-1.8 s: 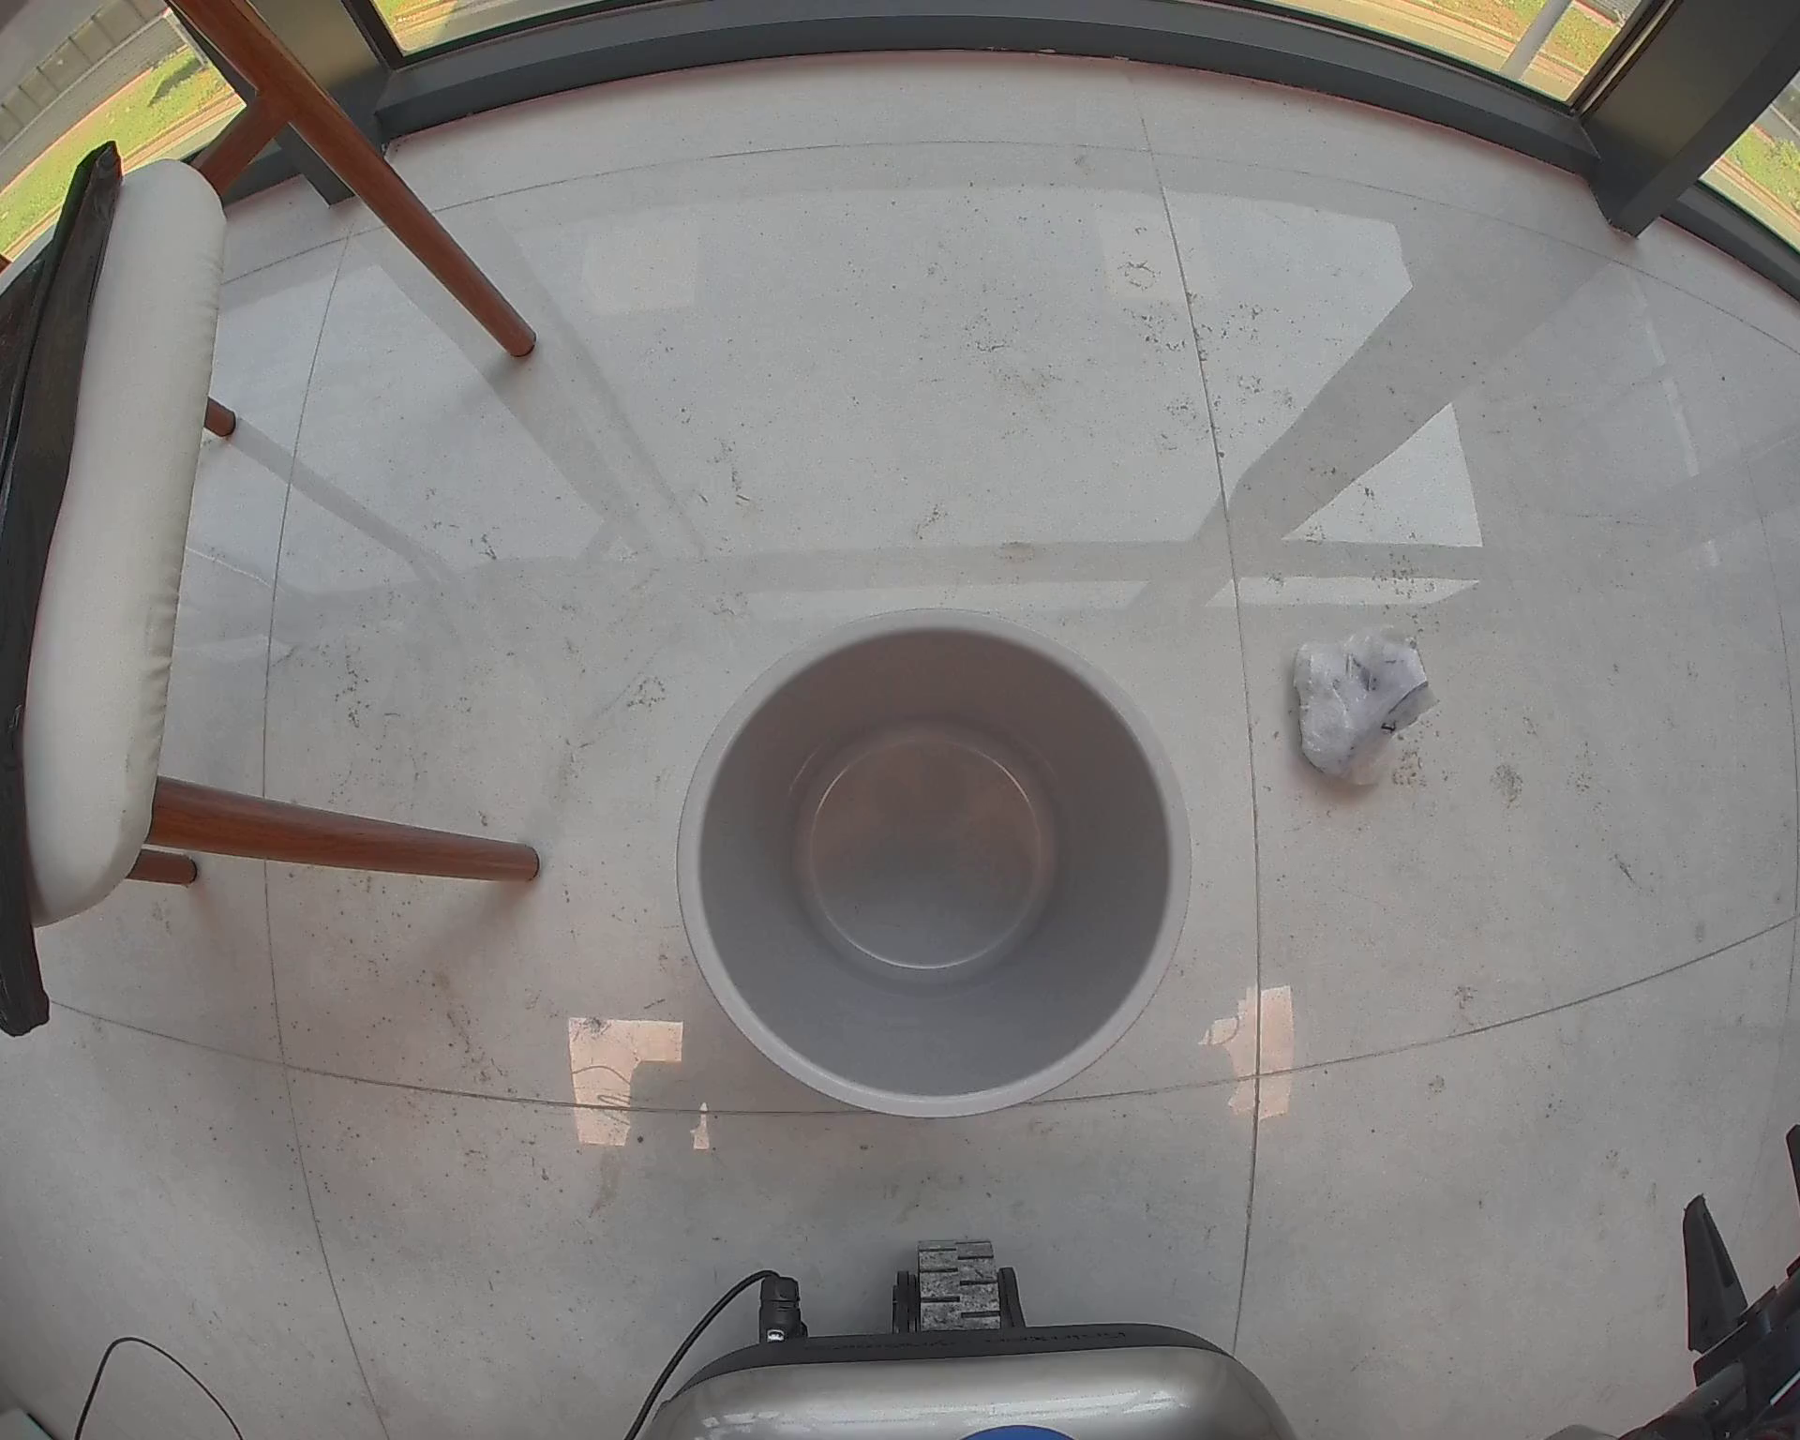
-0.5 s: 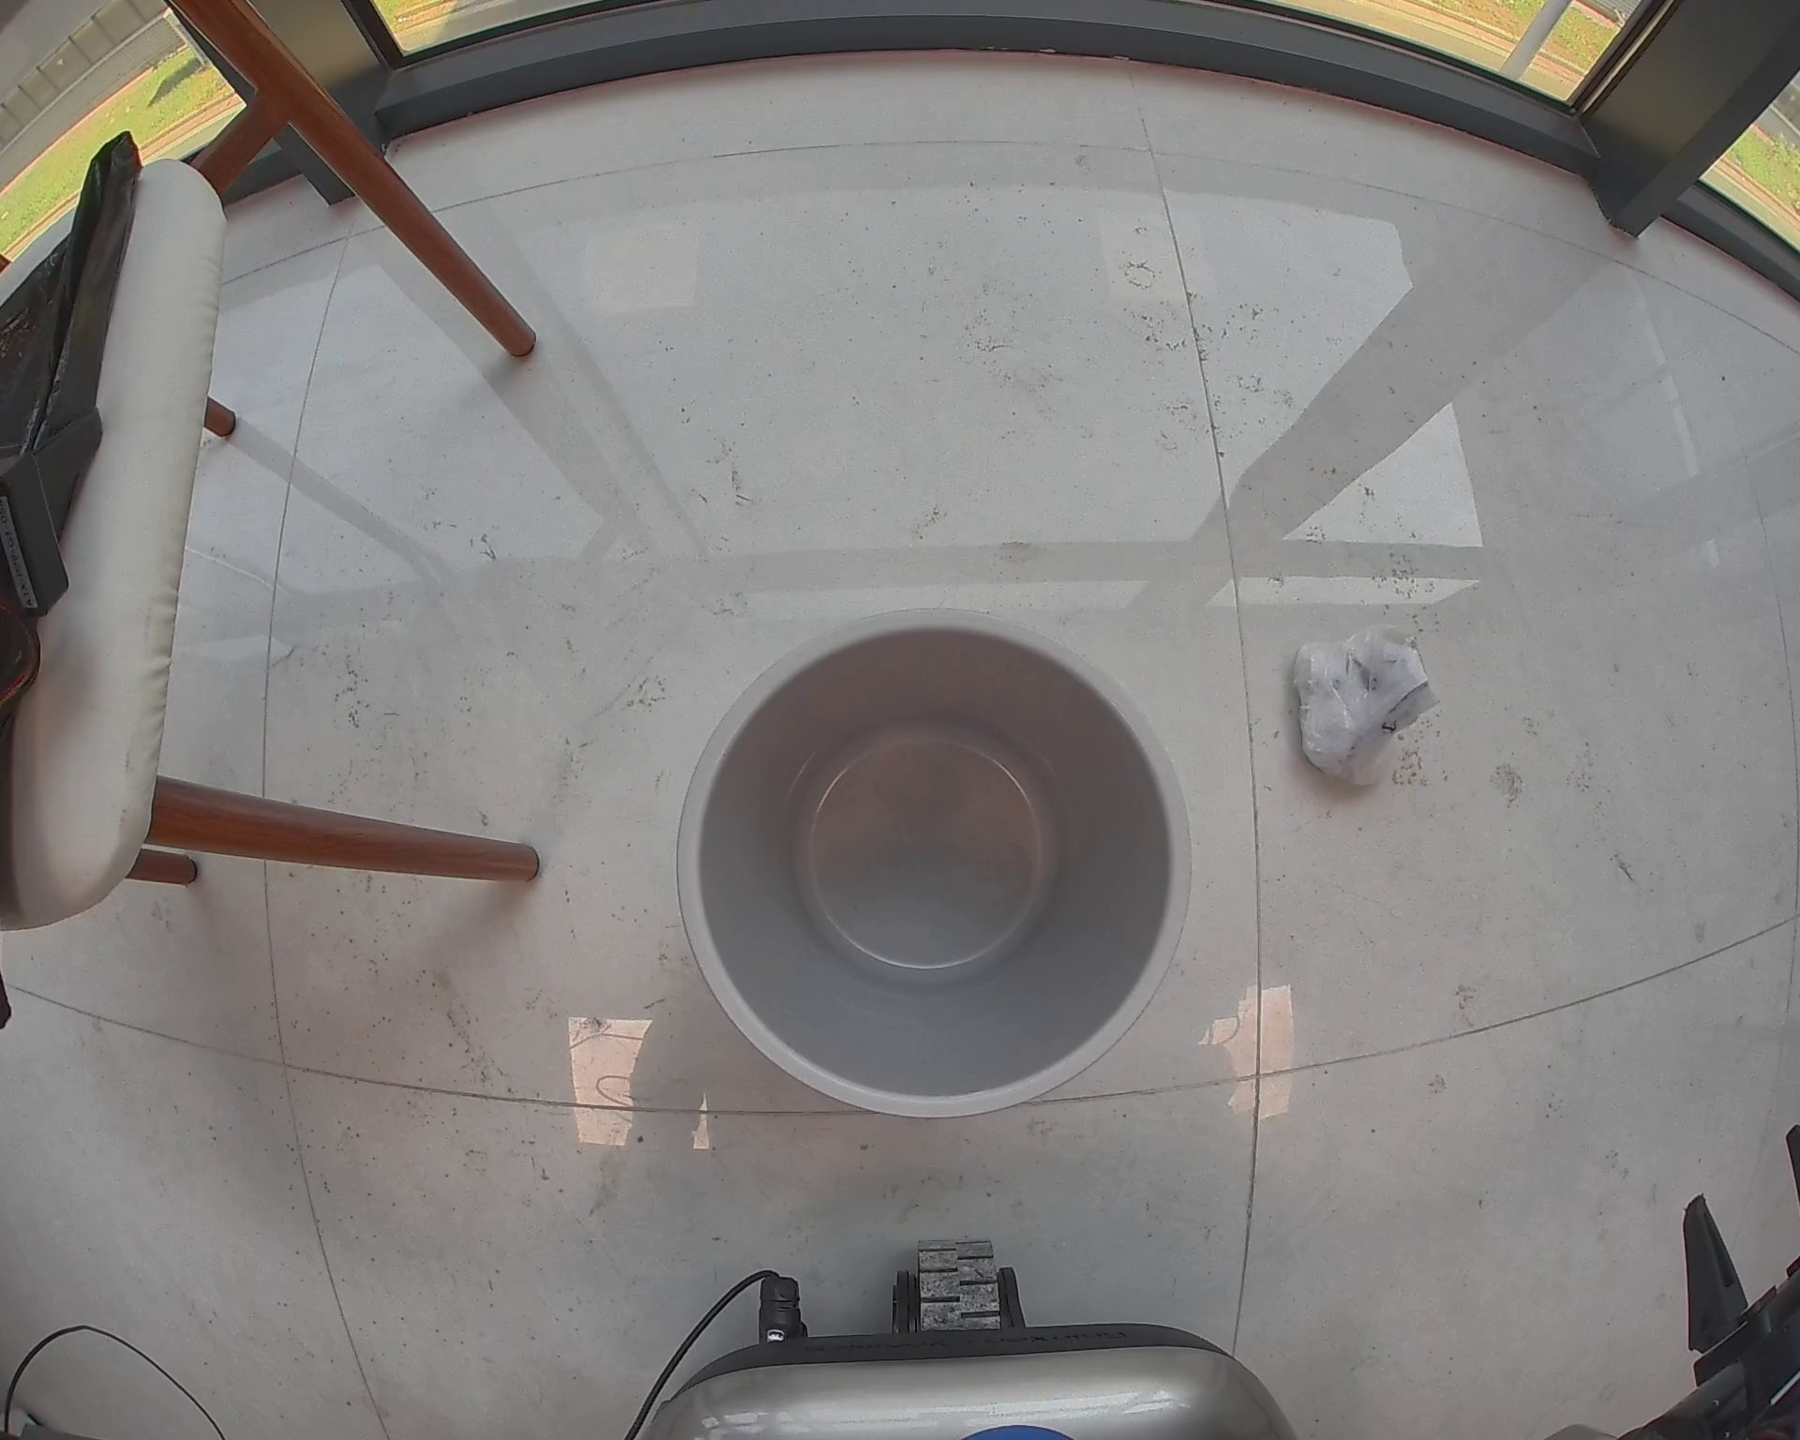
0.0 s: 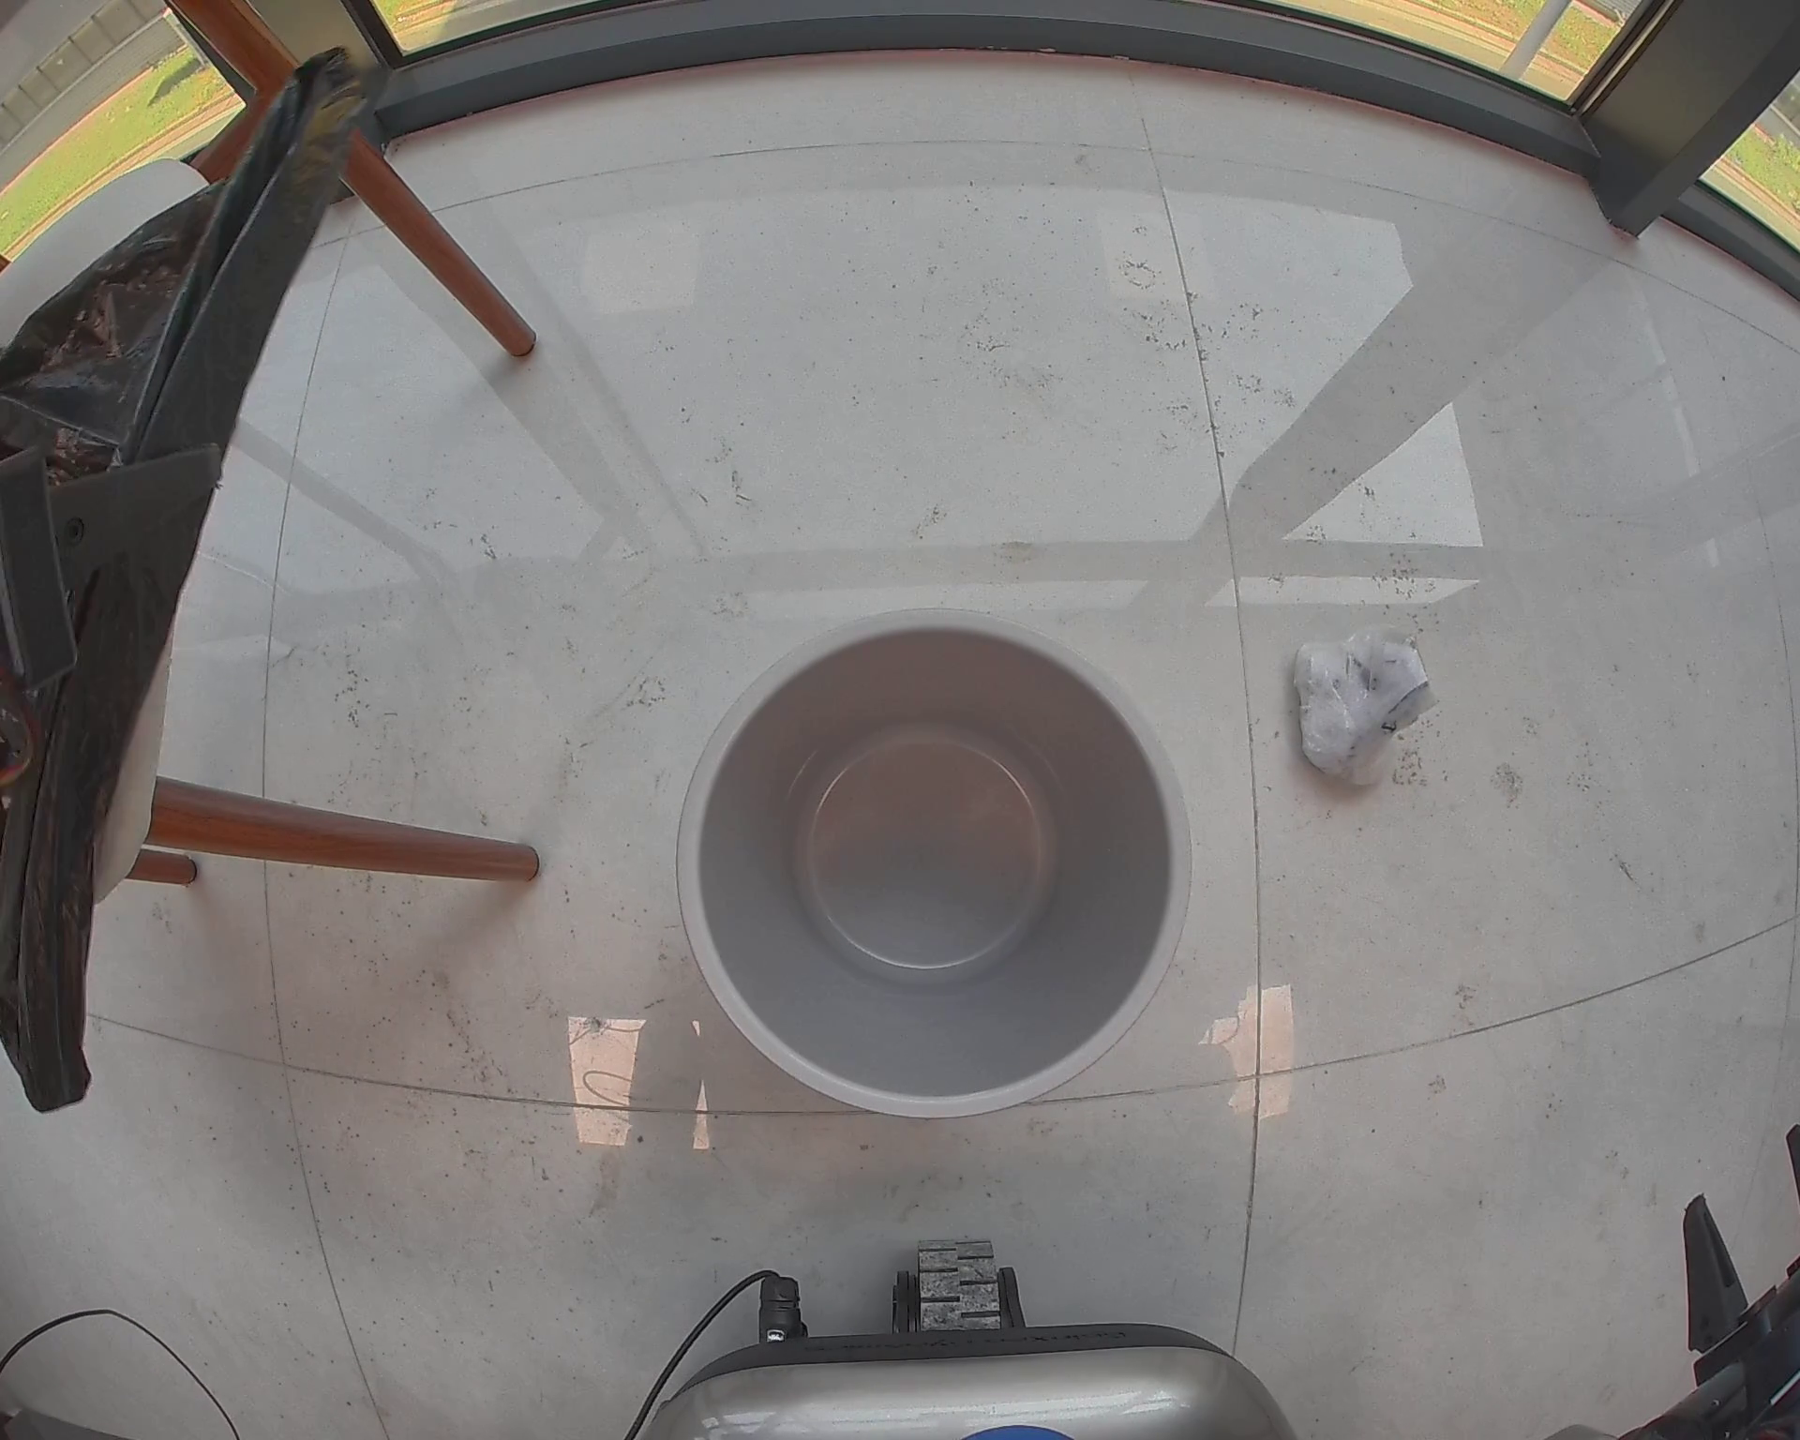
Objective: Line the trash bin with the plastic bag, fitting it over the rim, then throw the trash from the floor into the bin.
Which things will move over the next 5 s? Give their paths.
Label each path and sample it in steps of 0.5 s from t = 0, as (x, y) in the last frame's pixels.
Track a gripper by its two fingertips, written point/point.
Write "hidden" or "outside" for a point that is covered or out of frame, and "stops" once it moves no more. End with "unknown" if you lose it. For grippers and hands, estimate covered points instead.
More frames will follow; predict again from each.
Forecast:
black plastic bag: (124, 512) (433, 548) (872, 819) (1201, 1029) (1195, 1012) (1073, 1010) (945, 1060) (971, 1051) (1044, 1034) (1073, 1041) (1074, 1019)
robot's left gripper: (202, 468)/(209, 467) (540, 555)/(545, 560) (1321, 1146)/(1344, 1167) outside (1334, 1296)/(1349, 1309) (1132, 1397)/(1147, 1412) outside (1105, 1416)/(1118, 1431) (1210, 1408)/(1226, 1411) outside (1240, 1102)/(1253, 1097)

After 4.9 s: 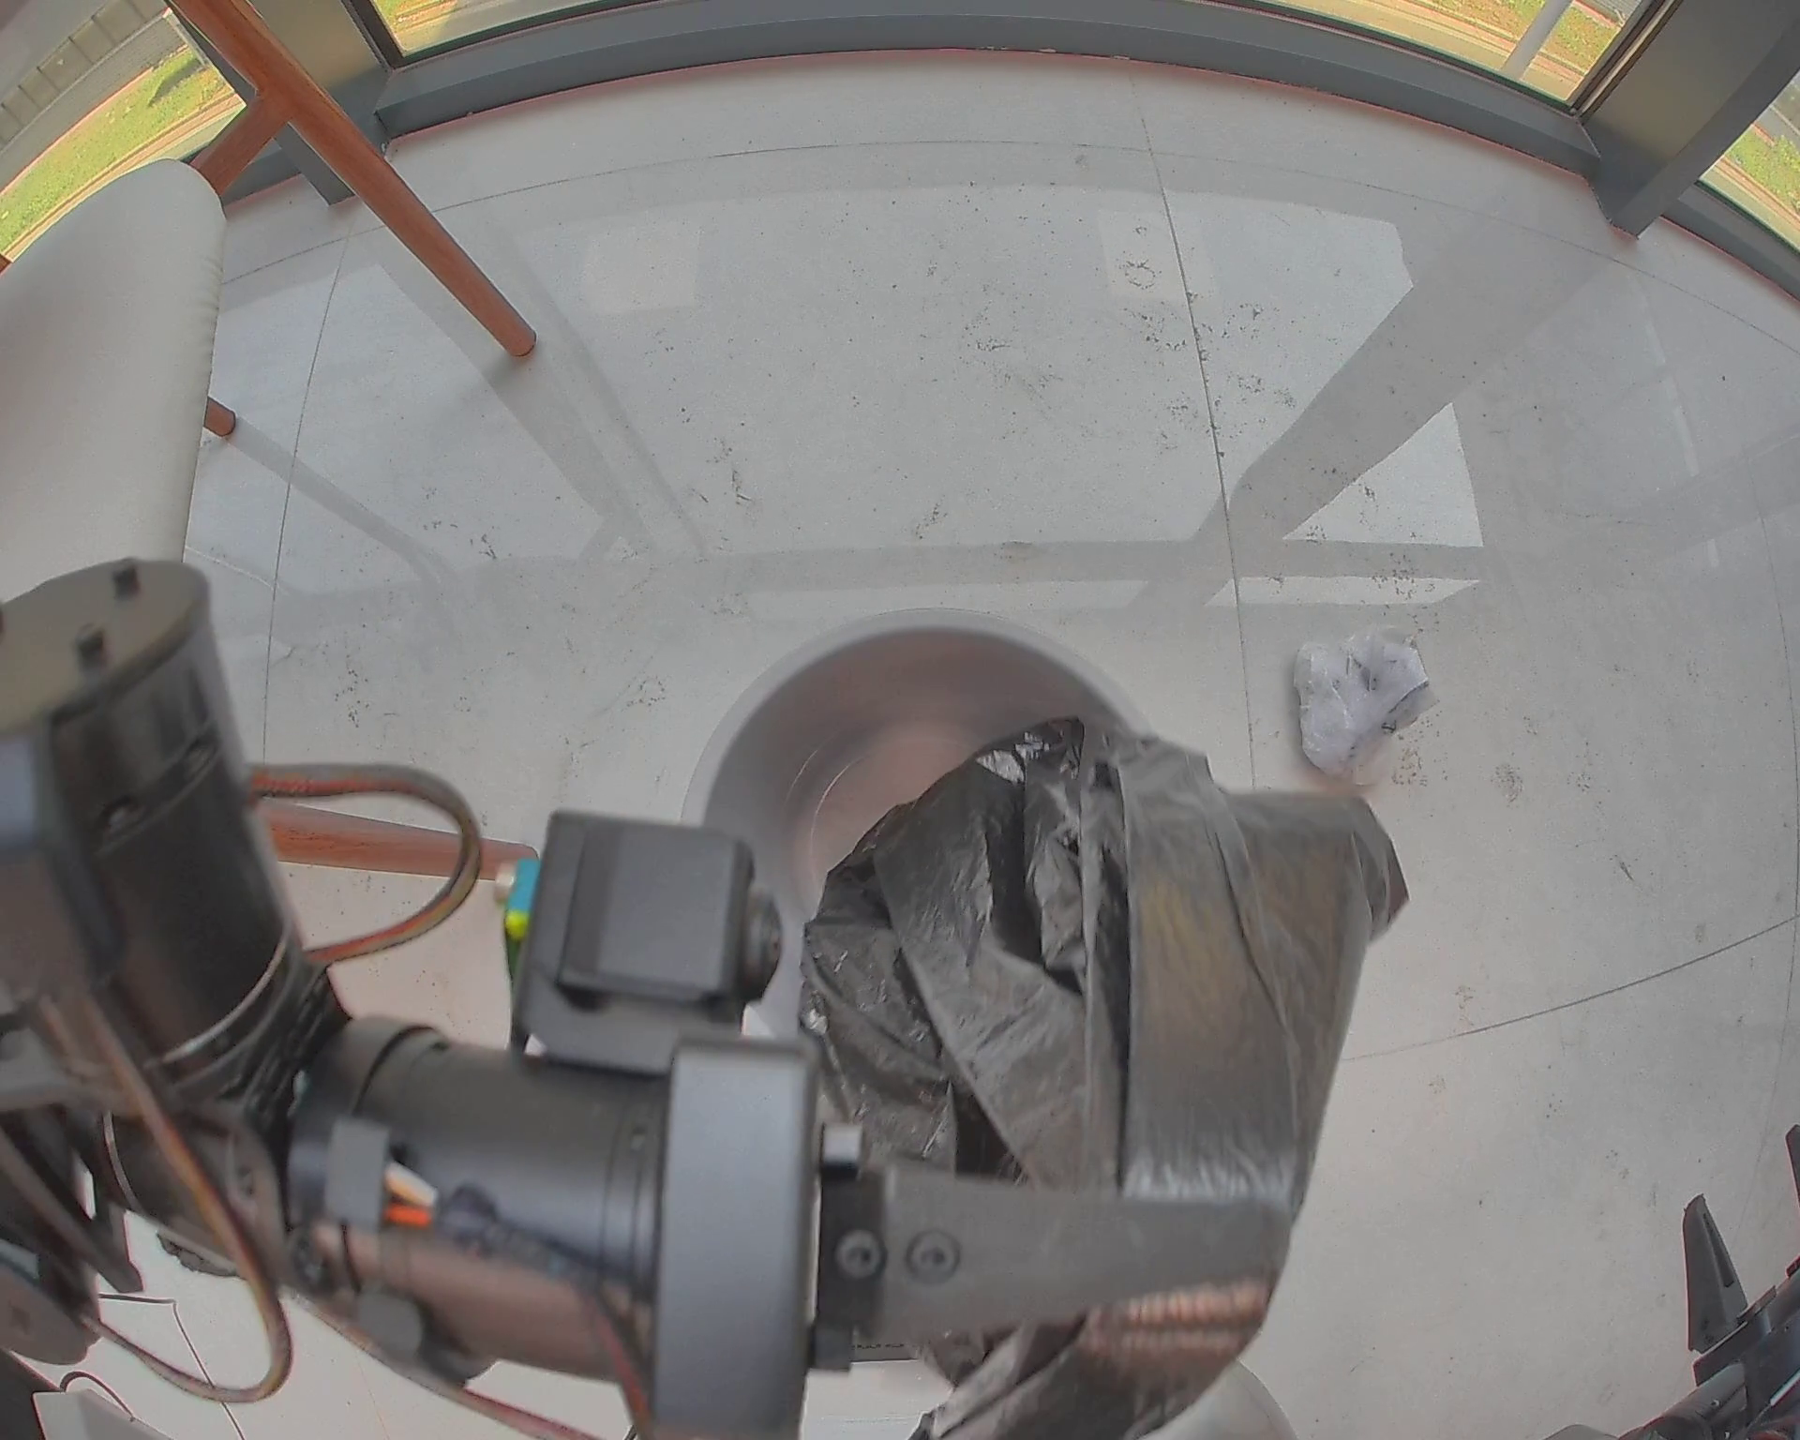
black plastic bag: (1097, 1046) (982, 912) (887, 816) (837, 764) (878, 761) (943, 782) (949, 808) (956, 859) (955, 884) (948, 878) (943, 873)
robot's left gripper: (1269, 1235)/(1283, 1233) (1058, 896)/(1068, 896) (800, 945)/(808, 957) (700, 857)/(707, 871) (754, 931)/(759, 948) (851, 975)/(855, 992) (851, 998)/(854, 1015) (828, 1012)/(831, 1028) (800, 964)/(804, 981) (757, 915)/(763, 932) (757, 919)/(763, 935)
robot's right gripper: (1695, 1206)/(1790, 1140) (1695, 1206)/(1790, 1140) (1747, 1158)/outside (1794, 856)/outside (1296, 715)/(1394, 747) (995, 838)/(1175, 835) (944, 721)/(1139, 743) (997, 815)/(1185, 799) (1056, 867)/(1244, 832) (1044, 879)/(1236, 837) (1123, 825)/(1178, 810)

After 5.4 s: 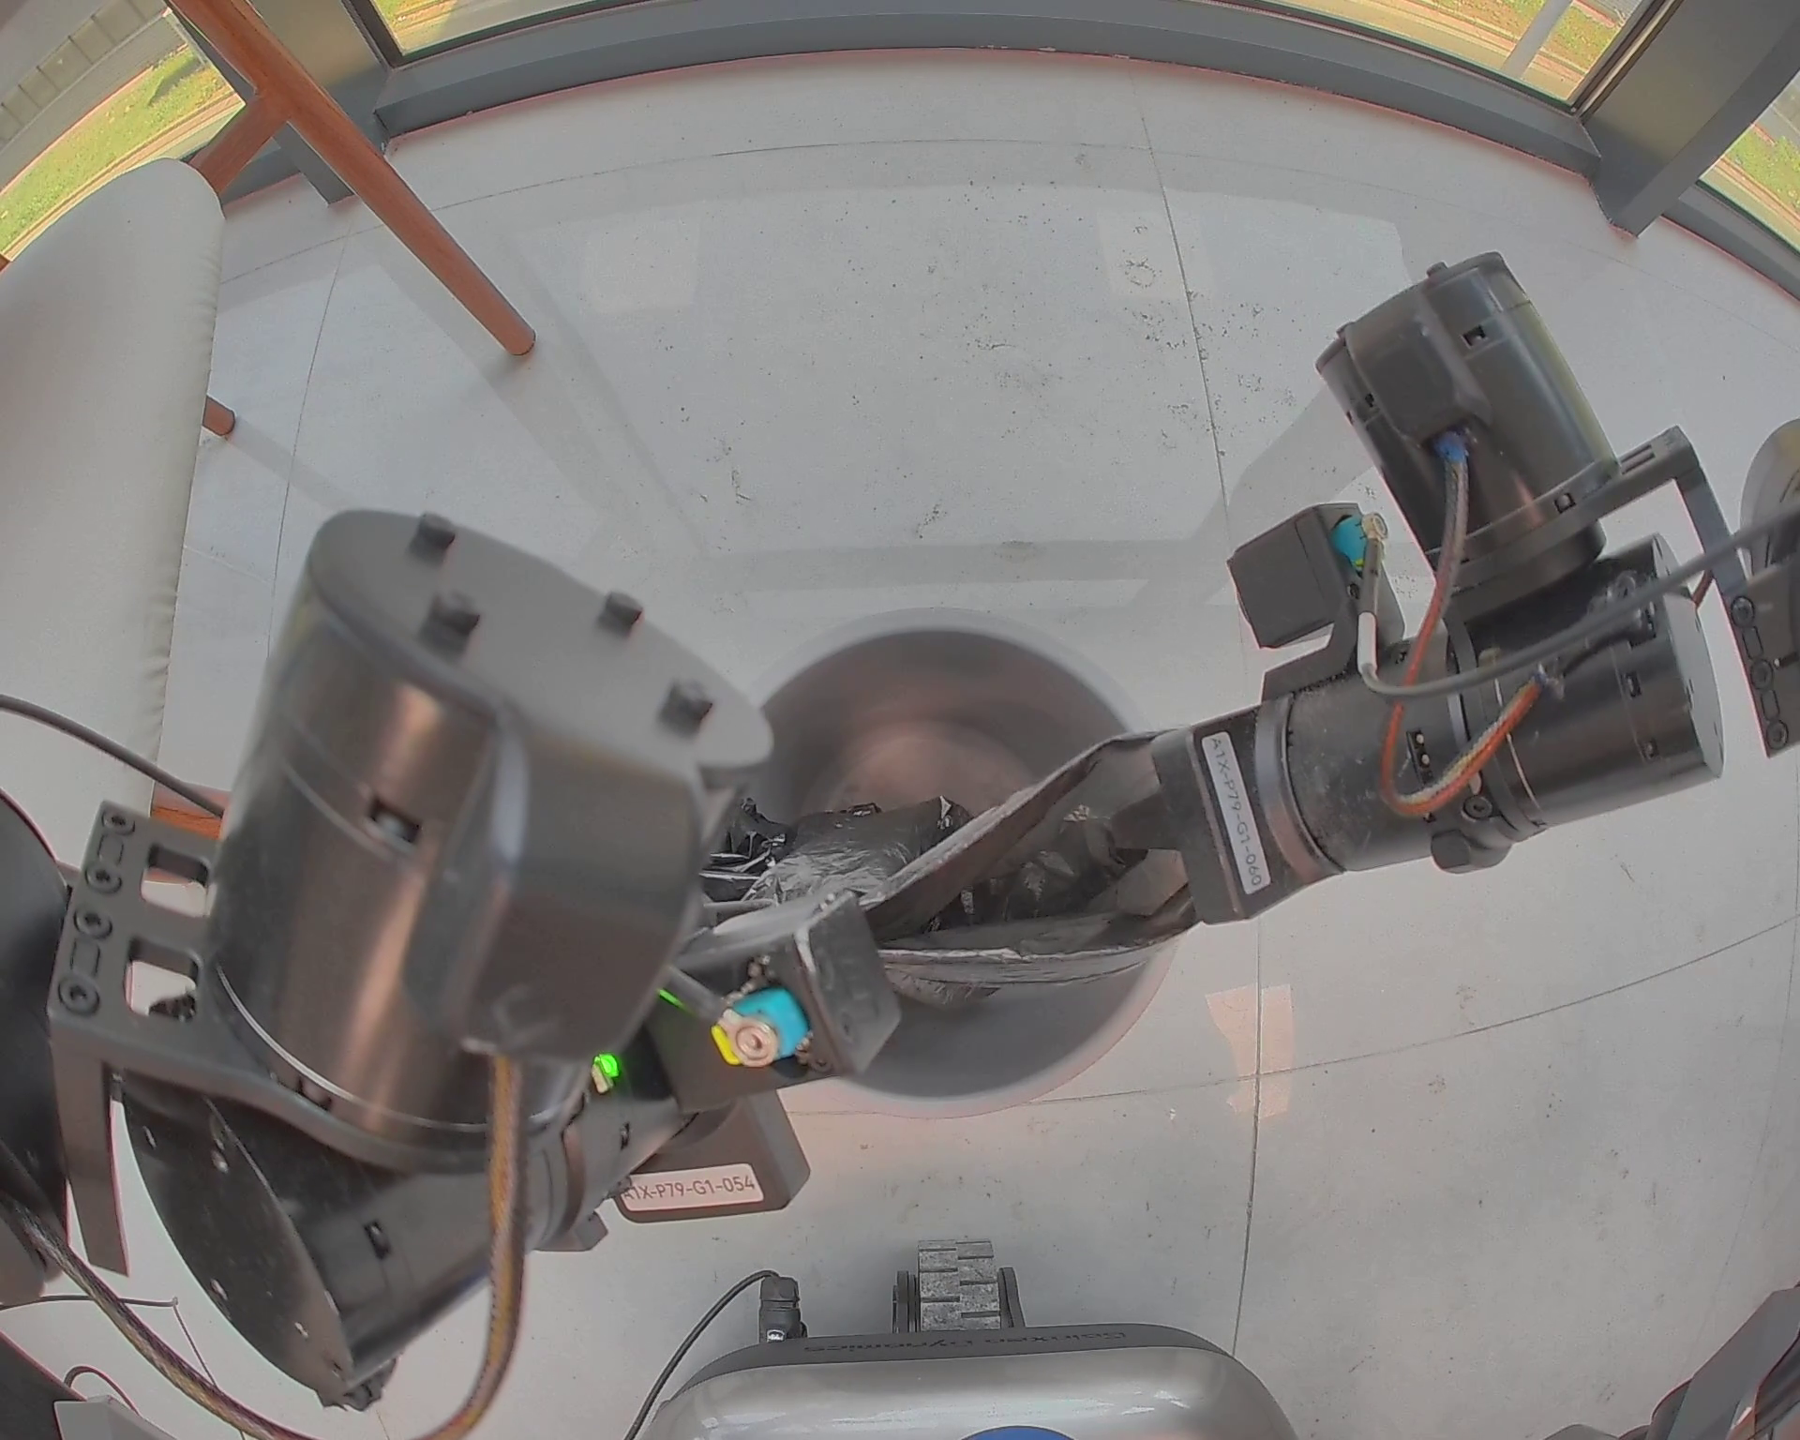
black plastic bag: (948, 878) (939, 849) (919, 847) (897, 849) (886, 835) (892, 824) (922, 822) (935, 775) (929, 733) stops
robot's left gripper: (758, 919)/(764, 935) (736, 793)/(840, 988) (786, 692)/(957, 938) (693, 638)/(854, 837) (699, 617)/(867, 797) (784, 741)/(800, 757) (794, 774)/(802, 781) (824, 654)/(833, 660) (869, 586)/(878, 590) (878, 609)/(886, 614) (875, 611)/(884, 615)
robot's right gripper: (1127, 835)/(1135, 831) (1097, 768)/(1105, 766) (1096, 777)/(1104, 774) (1090, 782)/(1098, 779) (1094, 774)/(1103, 771) (1106, 774)/(1114, 771) (1174, 747)/(1180, 744) (1195, 669)/(1201, 667) (1262, 595)/(1272, 588) (1211, 648)/(1317, 660) (966, 687)/(1148, 811)

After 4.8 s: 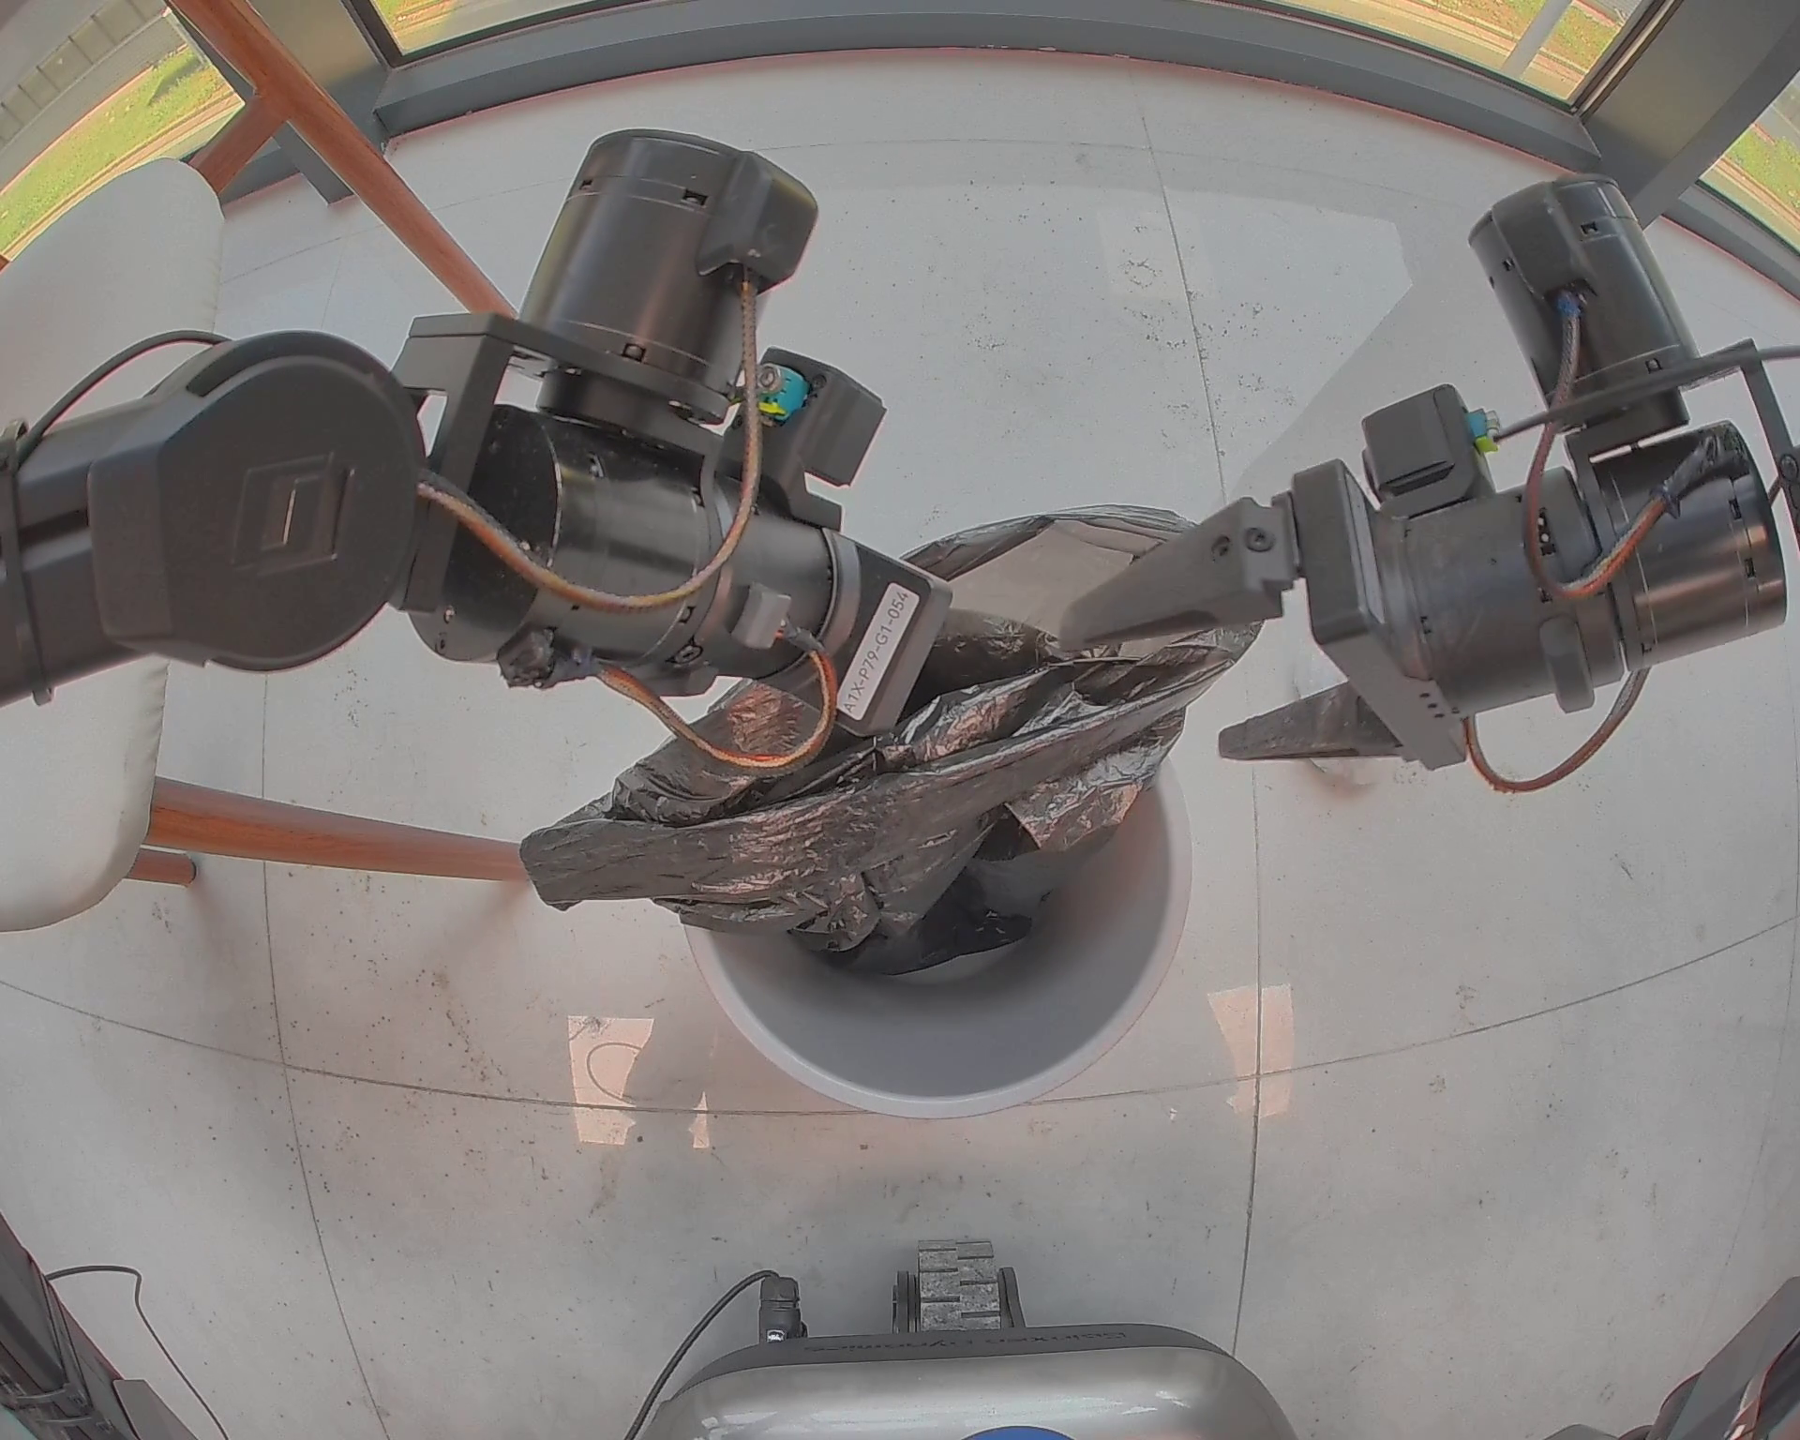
black plastic bag: (920, 740) (917, 740) (917, 738) (917, 737) (919, 739) (940, 771) (982, 858) (953, 847) (925, 836) (908, 831) (908, 835)
robot's left gripper: (877, 612)/(886, 616) (869, 608)/(877, 612) (875, 605)/(884, 610) (873, 605)/(882, 609) (873, 606)/(882, 610) (864, 604)/(873, 609) (809, 630)/(817, 634) (794, 634)/(802, 639) (668, 597)/(676, 602) (604, 594)/(665, 633) (493, 701)/(660, 799)
robot's right gripper: (1069, 646)/(1225, 748) (862, 753)/(1053, 877) (846, 732)/(1015, 860) (889, 727)/(1046, 852) (974, 802)/(983, 808) (1074, 890)/(1081, 895) (1248, 1085)/(1255, 1086) (1226, 912)/(1336, 938) (1271, 803)/(1397, 856) (1295, 824)/(1418, 874) (1321, 903)/(1441, 940)

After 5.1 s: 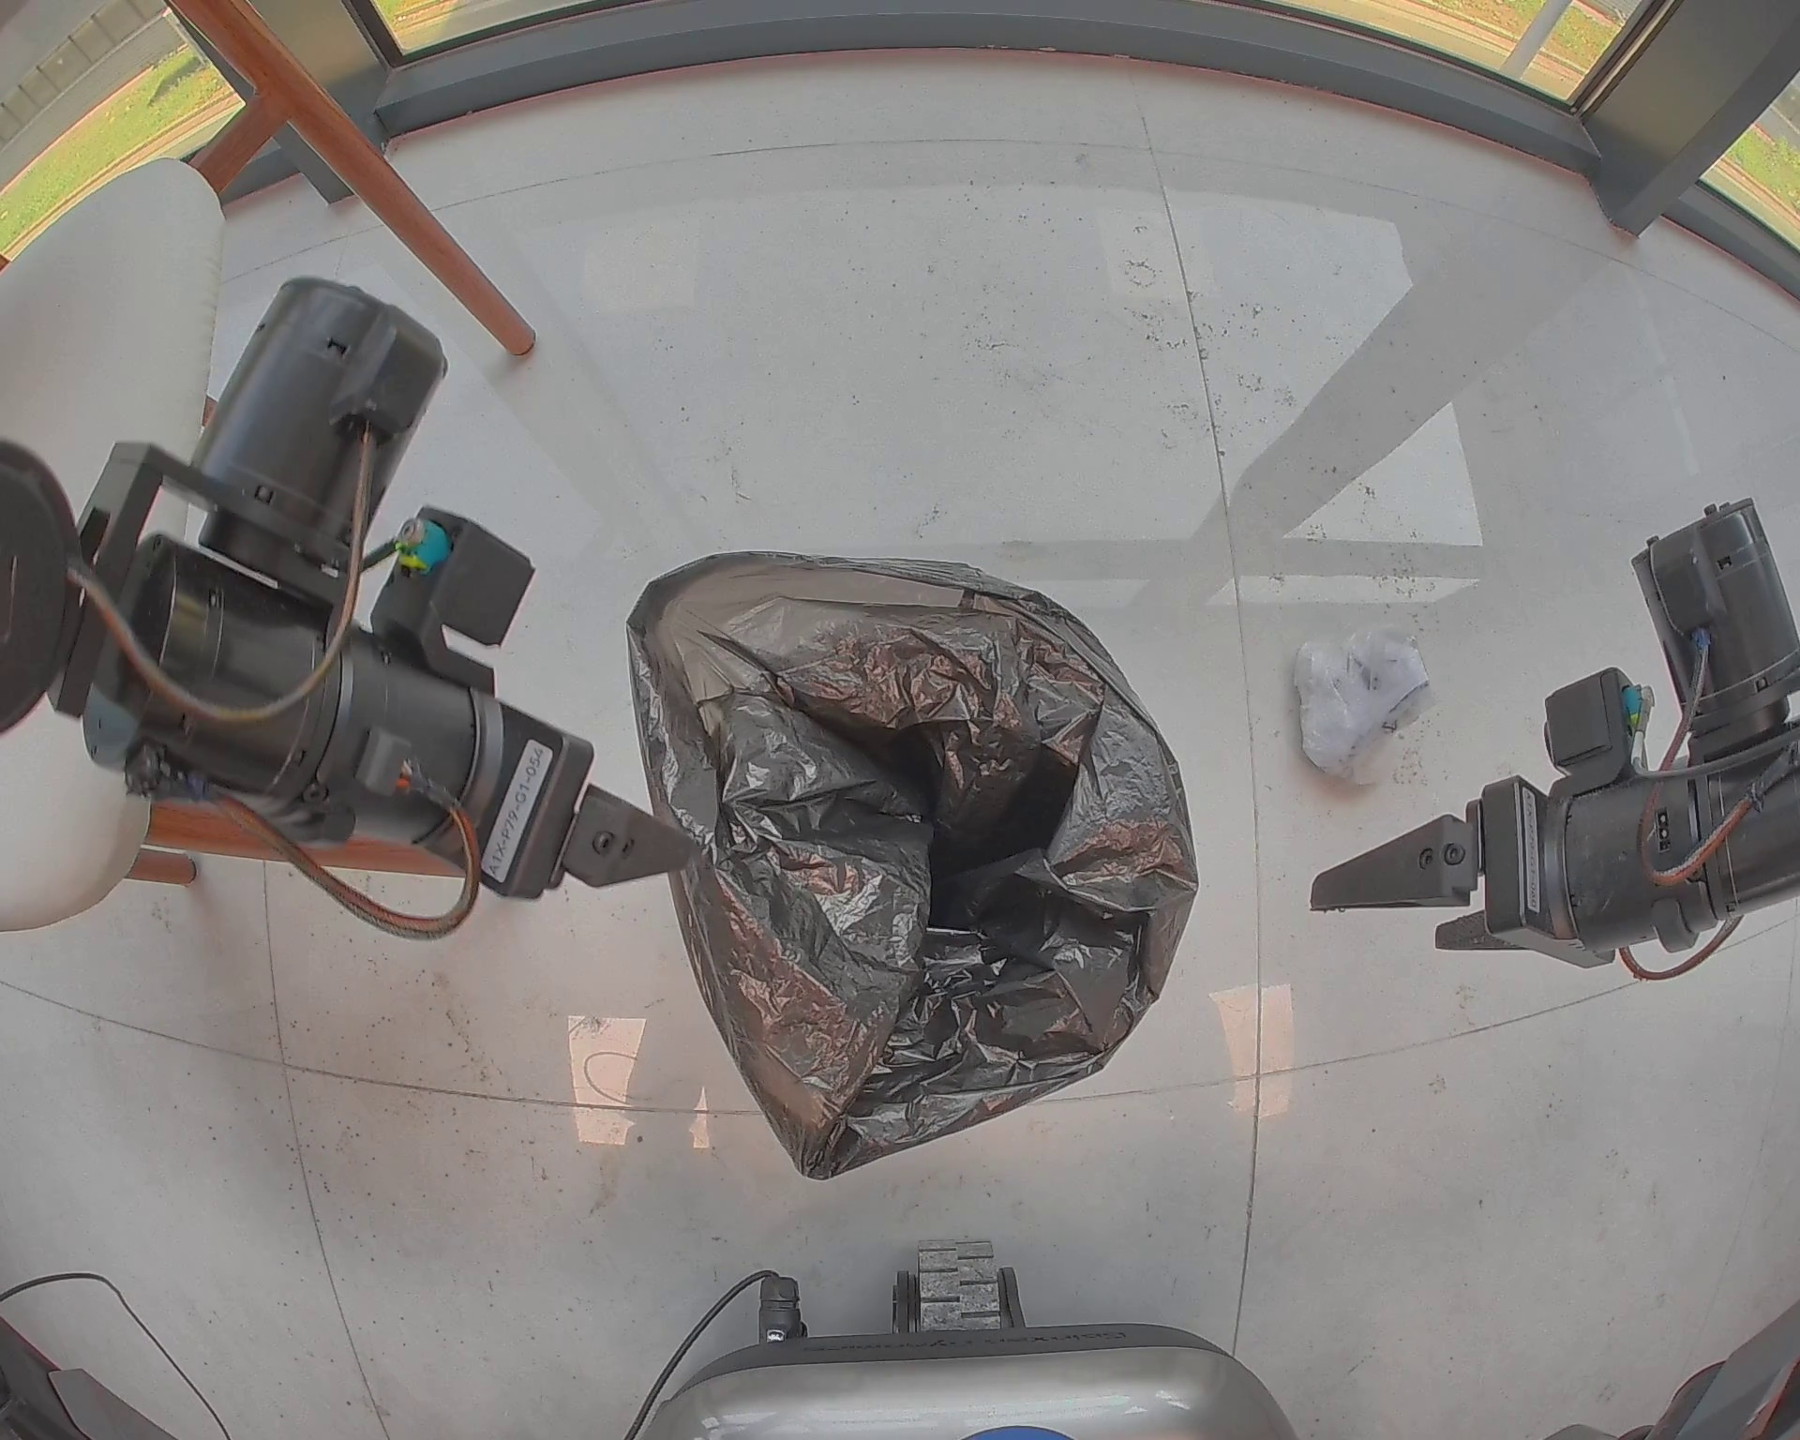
crumpled white trash: (1358, 703) (1358, 703) (1358, 703) (1358, 703) (1358, 703) (1358, 703) (1358, 703) (1358, 703) (1358, 699) (1358, 689) (1370, 470)
robot's left gripper: (501, 757)/(673, 847) (546, 829)/(742, 895) (601, 809)/(797, 877) (703, 849)/(712, 852) (596, 822)/(604, 825) (514, 807)/(602, 837) (424, 713)/(620, 757) (433, 588)/(643, 601) (419, 599)/(628, 613) (418, 574)/(625, 578) (414, 563)/(621, 564)
robot's right gripper: (1323, 905)/(1442, 942) (1308, 901)/(1424, 936) (1301, 910)/(1418, 944) (1302, 909)/(1419, 943) (1302, 911)/(1419, 945) (1309, 907)/(1425, 942) (1432, 786)/(1532, 814) (1416, 714)/(1508, 729) (1335, 665)/(1426, 679) (1380, 658)/(1389, 660) (1384, 433)/(1392, 442)

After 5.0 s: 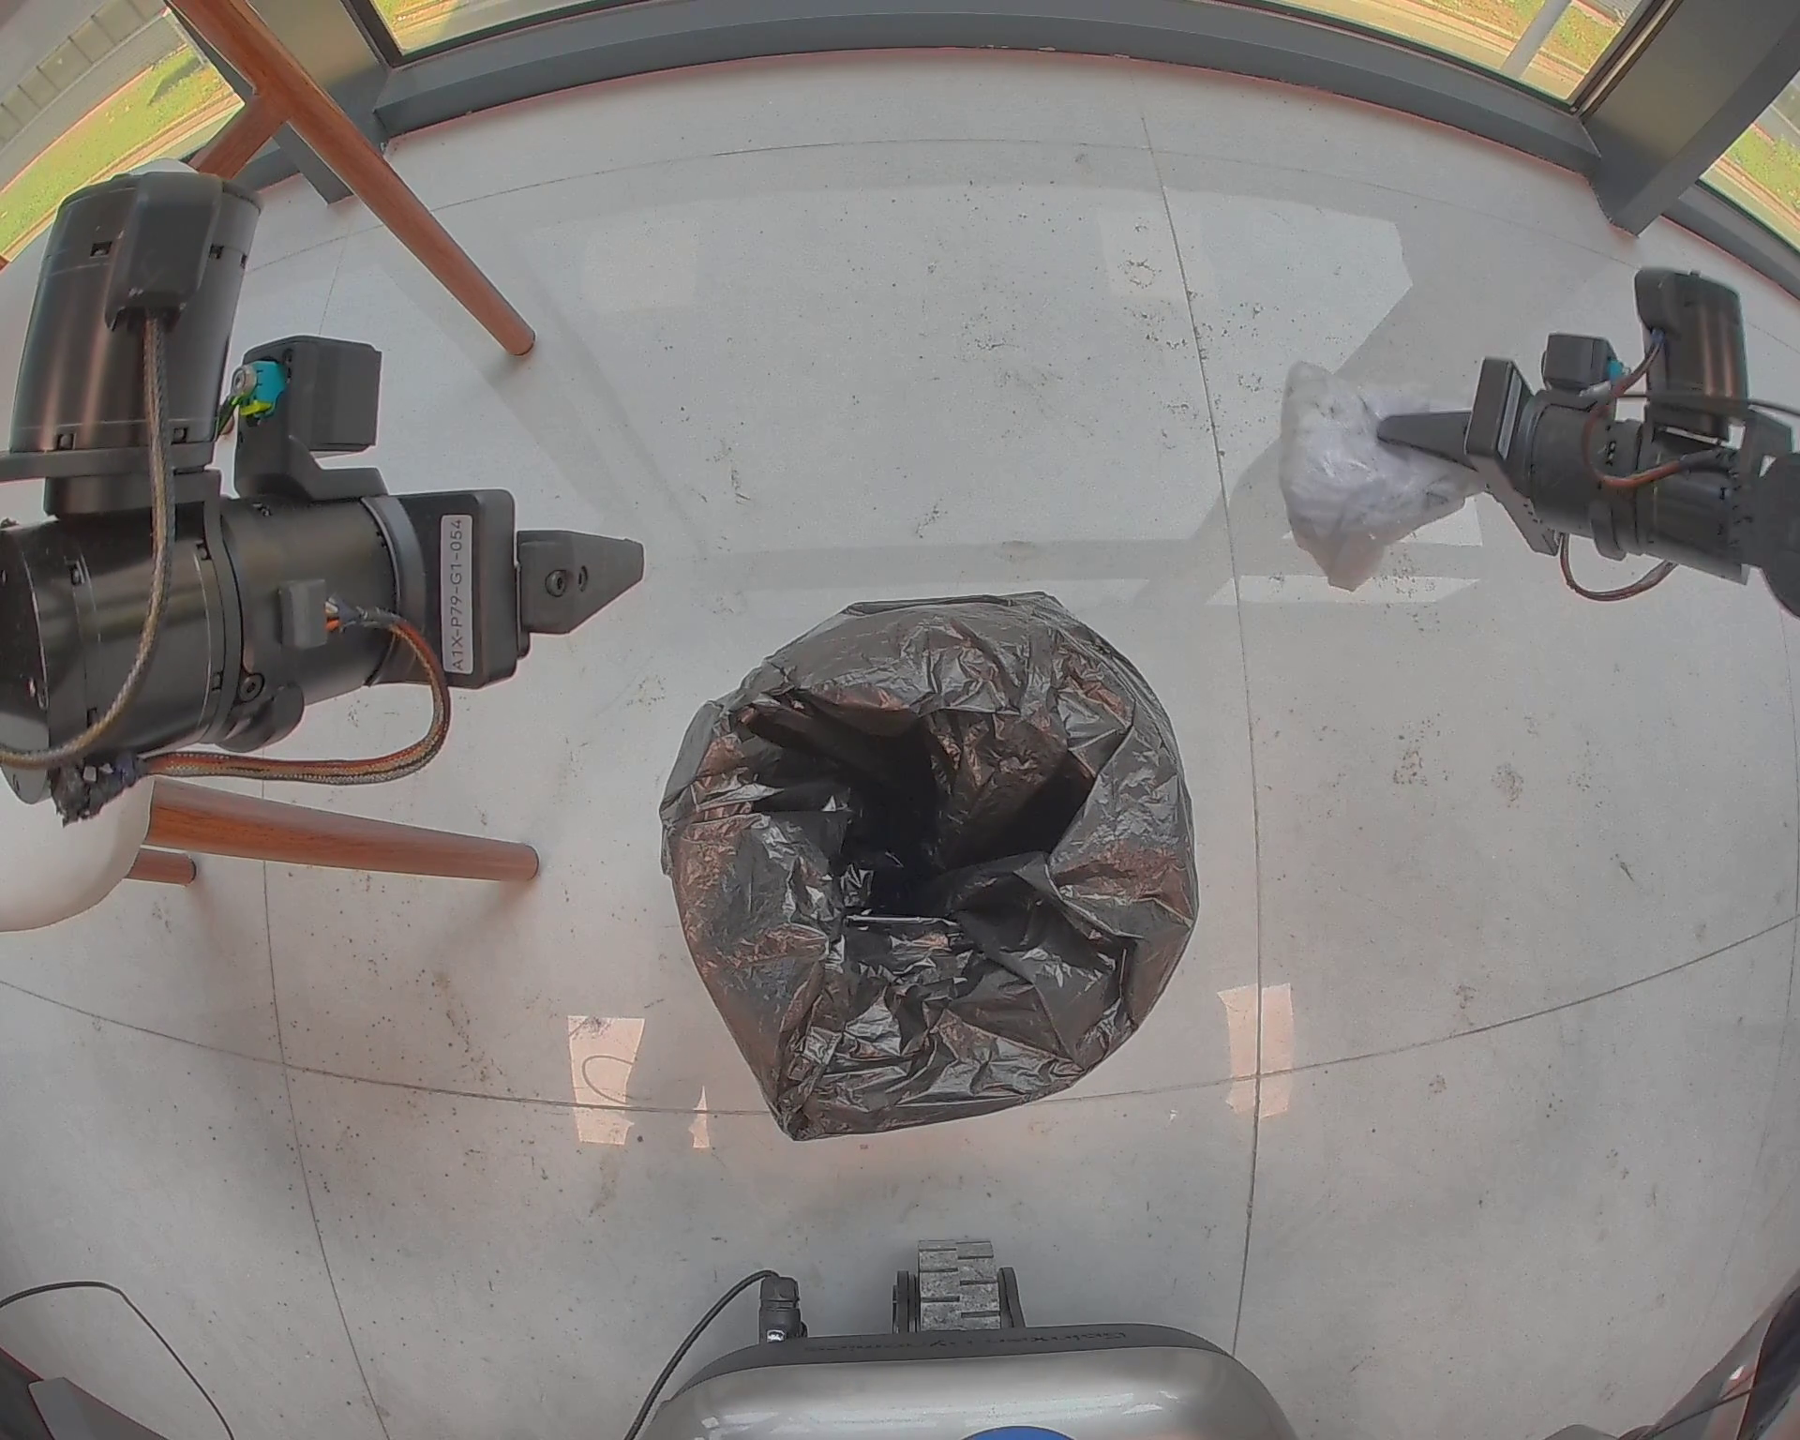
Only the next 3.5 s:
crumpled white trash: (1370, 470) (1232, 776) (1103, 805) (974, 835) (897, 852) stops
robot's left gripper: (414, 563)/(621, 564) (417, 562)/(624, 562) (425, 552)/(632, 554) (322, 404)/(516, 348) outside outside (63, 1188)/(175, 1228) (66, 1193)/(188, 1245)
robot's right gripper: (1384, 433)/(1392, 442) (1233, 716)/(1241, 724) (1044, 745)/(1139, 792) (1448, 609)/(1501, 721) (1778, 888)/outside (1741, 1136)/outside (1696, 1203)/(1792, 1140) (1698, 1203)/(1793, 1140)

